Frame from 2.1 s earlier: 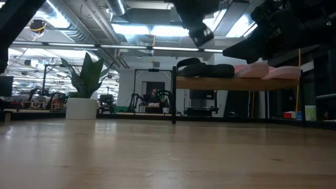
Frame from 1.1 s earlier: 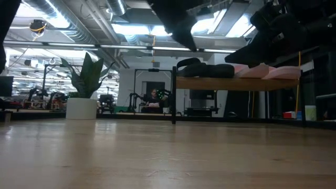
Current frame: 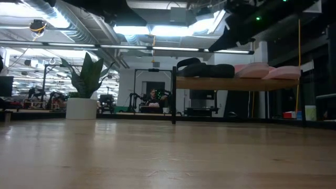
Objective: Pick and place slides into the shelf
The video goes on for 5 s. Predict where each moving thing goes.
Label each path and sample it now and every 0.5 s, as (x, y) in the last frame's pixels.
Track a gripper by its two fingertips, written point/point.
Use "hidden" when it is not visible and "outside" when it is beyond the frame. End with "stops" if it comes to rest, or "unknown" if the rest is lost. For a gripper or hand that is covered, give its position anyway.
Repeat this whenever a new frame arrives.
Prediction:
robot's left gripper: (146, 24)/(146, 24) (146, 29)/(146, 29) (146, 30)/(146, 30) (146, 29)/(146, 29) (143, 41)/(143, 41) (119, 31)/(119, 31) (101, 29)/(101, 29) (98, 36)/(98, 36) (94, 37)/(94, 37) (93, 46)/(93, 46) (92, 51)/(92, 51)
robot's right gripper: (209, 49)/(209, 49) (207, 65)/(207, 65) (198, 62)/(198, 62) (200, 39)/(200, 39) (203, 40)/(203, 40) (213, 24)/(213, 25) (217, 20)/(217, 20) (227, 28)/(227, 28) (236, 31)/(236, 31) (252, 33)/(252, 33) (256, 41)/(256, 41)

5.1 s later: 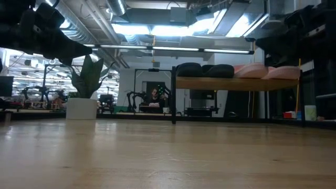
robot's right gripper: (256, 42)/(256, 42) (257, 44)/(256, 44) (257, 46)/(256, 47) (263, 33)/(262, 34) (277, 32)/(275, 33) (295, 28)/(292, 29) stops

